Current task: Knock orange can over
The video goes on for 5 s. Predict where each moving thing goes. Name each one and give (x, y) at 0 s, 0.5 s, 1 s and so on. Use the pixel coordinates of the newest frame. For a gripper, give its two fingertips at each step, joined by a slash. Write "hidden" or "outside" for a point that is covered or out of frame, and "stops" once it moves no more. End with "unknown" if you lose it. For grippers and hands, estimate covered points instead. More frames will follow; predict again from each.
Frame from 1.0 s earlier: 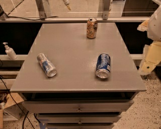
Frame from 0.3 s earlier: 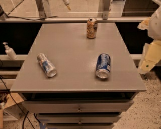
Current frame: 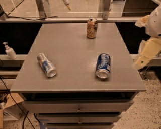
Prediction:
robot gripper: (136, 68)/(135, 60) (123, 57)/(124, 50) (118, 53)/(119, 46) (115, 51)/(116, 44) (106, 46)/(108, 40) (99, 43)/(102, 37) (93, 40)/(97, 34) (89, 37)/(93, 31) (87, 34)/(90, 28) (84, 32)/(88, 26) (85, 32)/(88, 26)

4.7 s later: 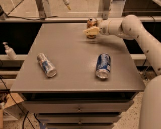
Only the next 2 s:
orange can: (92, 28) (93, 28) (94, 28) (97, 31) (100, 38)
robot gripper: (84, 32)/(87, 26) (86, 32)/(88, 27) (88, 32)/(89, 27) (92, 37)/(92, 32) (97, 45)/(97, 40)

